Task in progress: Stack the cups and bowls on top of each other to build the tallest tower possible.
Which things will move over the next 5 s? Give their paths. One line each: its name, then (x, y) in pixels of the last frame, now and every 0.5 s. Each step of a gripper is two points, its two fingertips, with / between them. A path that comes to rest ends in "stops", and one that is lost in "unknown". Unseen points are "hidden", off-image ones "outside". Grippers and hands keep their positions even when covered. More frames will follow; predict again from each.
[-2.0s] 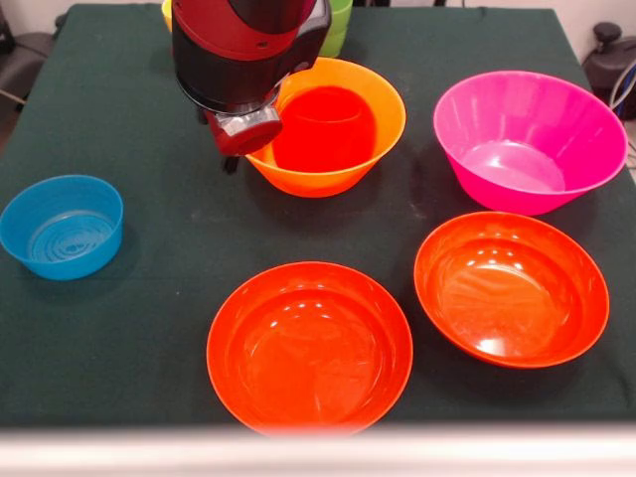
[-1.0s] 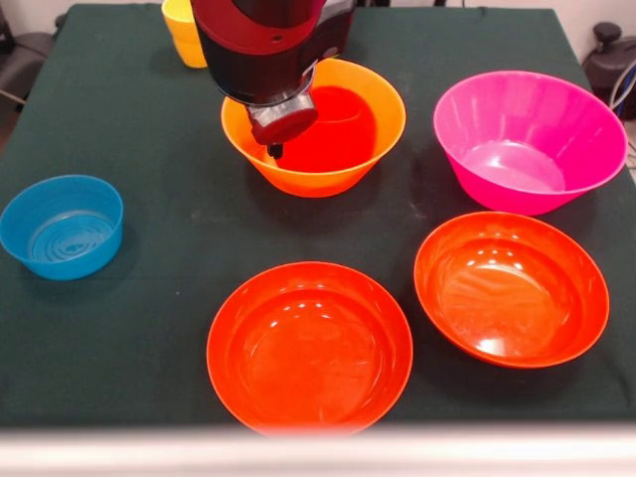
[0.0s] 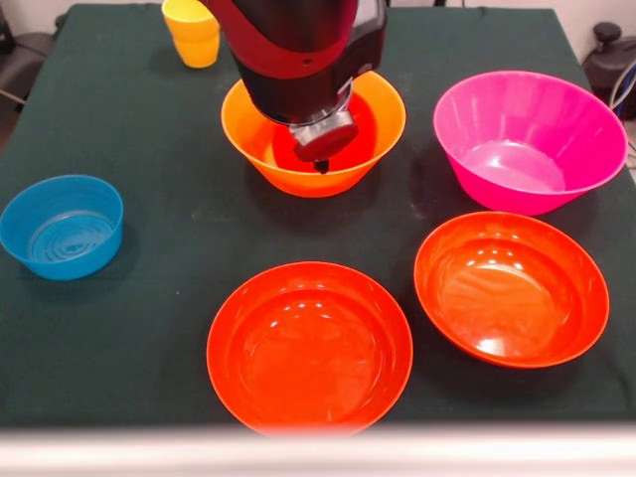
large orange bowl: (313, 127) (313, 127) (313, 127) (310, 123) (303, 113) (285, 90) (281, 83) stops
red cup: (326, 127) (326, 127) (324, 127) (316, 123) (300, 114) hidden hidden hidden (250, 70) (221, 62) (189, 95)
small translucent red bowl: (324, 133) (324, 133) (323, 132) (321, 129) (309, 117) (280, 91) hidden hidden (272, 83) stops
gripper: (317, 168)/(299, 133) (333, 161)/(315, 127) (345, 158)/(327, 124) (332, 165)/(315, 133) (316, 149)/(300, 116) (290, 120)/(290, 120) (281, 110)/(281, 110) (282, 108)/(282, 108) (271, 92)/(271, 92) (247, 86)/(247, 86) (216, 117)/(216, 117)

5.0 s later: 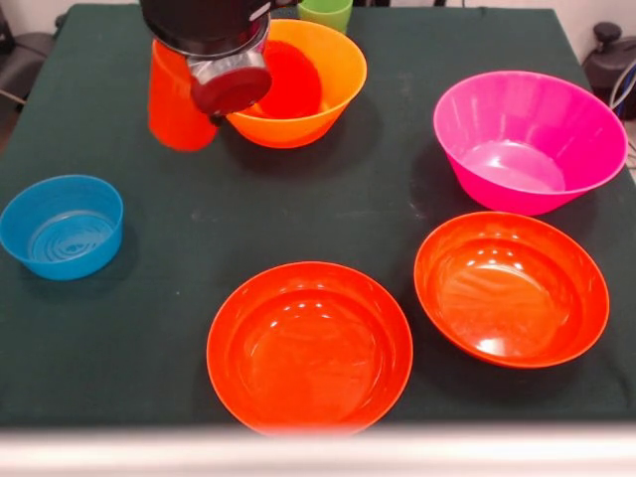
red cup: (189, 95) (137, 176) (156, 182) (179, 182) (193, 188) (202, 194) (205, 200) (206, 211) (207, 212) (198, 208) (200, 209)
gripper: (219, 112)/(219, 112) (163, 193)/(163, 193) (163, 212)/(163, 212) (187, 205)/(187, 205) (207, 211)/(207, 211) (215, 215)/(215, 215) (221, 219)/(221, 219) (245, 232)/(230, 204) (243, 233)/(228, 206) (232, 222)/(216, 194) (212, 203)/(194, 176)

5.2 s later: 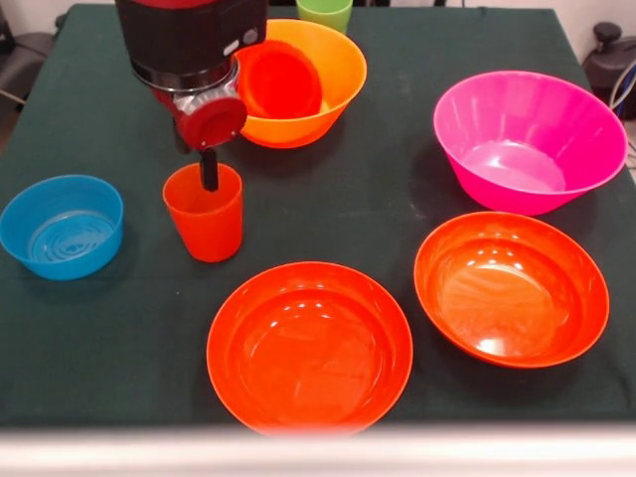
yellow cup: hidden hidden hidden hidden hidden hidden hidden hidden (292, 81) (302, 92) (307, 91)
gripper: (208, 188)/(190, 160) (234, 160)/(214, 131) (260, 134)/(241, 104) (252, 117)/(234, 87) (241, 118)/(225, 88) (244, 95)/(228, 64) (246, 62)/(230, 30) (231, 85)/(216, 56) (211, 105)/(196, 77) (213, 98)/(198, 70) (218, 89)/(204, 61)

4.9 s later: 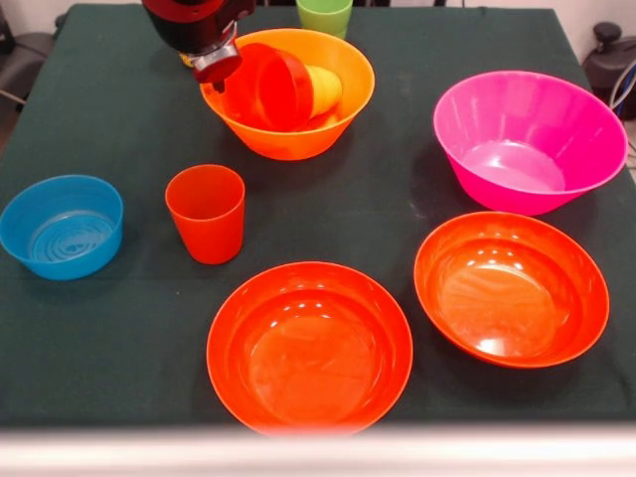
large orange bowl: (287, 93) (287, 93) (287, 93) (293, 97) (296, 103) (292, 113) (300, 132) stops
small translucent red bowl: (267, 89) (267, 89) (267, 89) (282, 92) (293, 99) (309, 107) (327, 120) (327, 120) (330, 116) (336, 87) (333, 98)
yellow cup: (307, 91) (307, 91) (307, 91) (312, 91) hidden hidden (293, 131) (293, 131) (291, 139) (288, 142) (287, 143)
gripper: (218, 90)/(203, 62) (219, 91)/(205, 63) (247, 90)/(232, 62) (278, 86)/(262, 59) (294, 87)/(278, 63) (312, 89)/(294, 68) (317, 79)/(317, 79) (317, 80)/(317, 80) (316, 68)/(316, 68) (315, 33)/(315, 33) (309, 48)/(309, 48)

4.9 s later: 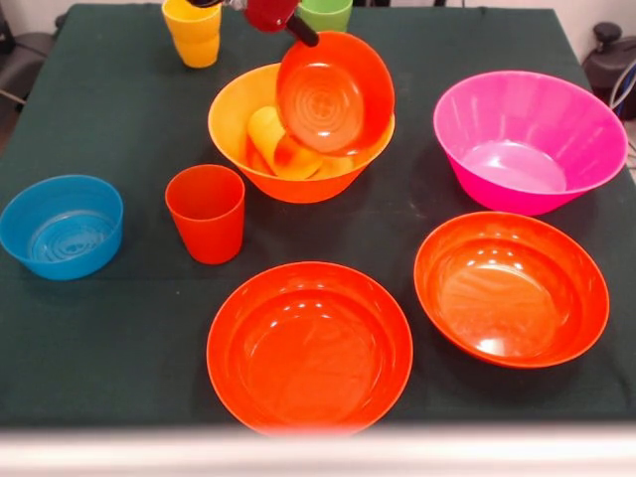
small translucent red bowl: (335, 93) (314, 136) (293, 152) (265, 134) (249, 126) (236, 139) (209, 160) (195, 165) stops
gripper: (311, 43)/(311, 43) (281, 101)/(281, 101) (259, 119)/(259, 119) (234, 94)/(234, 94) (210, 88)/(210, 88) (197, 108)/(197, 108) (166, 129)/(166, 129) (150, 139)/(147, 138) (160, 141)/(134, 134) (174, 105)/(145, 100) (231, 34)/(197, 33)

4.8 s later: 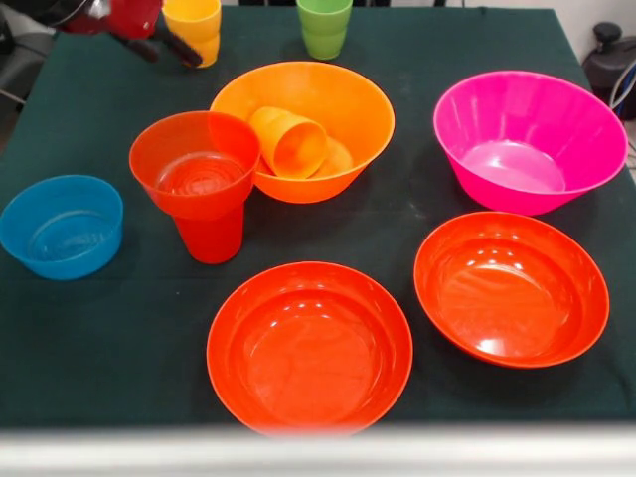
gripper: (194, 70)/(163, 67) (271, 16)/(235, 16) (315, 49)/(279, 42) (321, 71)/(290, 54) (293, 61)/(265, 40) (258, 43)/(231, 18) (223, 52)/(195, 24) (193, 60)/(166, 29) (180, 54)/(155, 19) (211, 53)/(191, 15) (235, 74)/(218, 36)

